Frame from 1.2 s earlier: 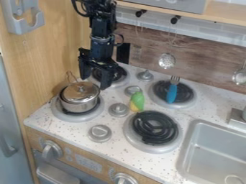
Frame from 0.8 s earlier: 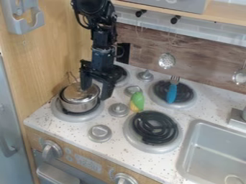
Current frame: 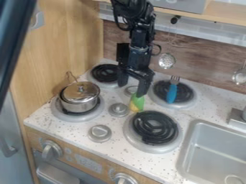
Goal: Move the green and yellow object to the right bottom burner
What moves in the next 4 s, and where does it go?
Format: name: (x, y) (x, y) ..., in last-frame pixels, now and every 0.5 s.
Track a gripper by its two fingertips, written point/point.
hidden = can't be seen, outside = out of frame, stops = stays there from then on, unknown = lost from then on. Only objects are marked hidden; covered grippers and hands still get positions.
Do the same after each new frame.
green and yellow toy corn: (137, 102) (137, 102) (137, 102) (140, 95) (148, 93) (159, 104) (154, 115) (153, 119) (154, 120)
black robot gripper: (121, 86)/(140, 97) (124, 93)/(142, 103) (126, 98)/(142, 106) (129, 92)/(143, 99) (136, 90)/(150, 98) (147, 99)/(159, 108) (142, 110)/(155, 119) (139, 116)/(156, 125) (138, 112)/(158, 124)

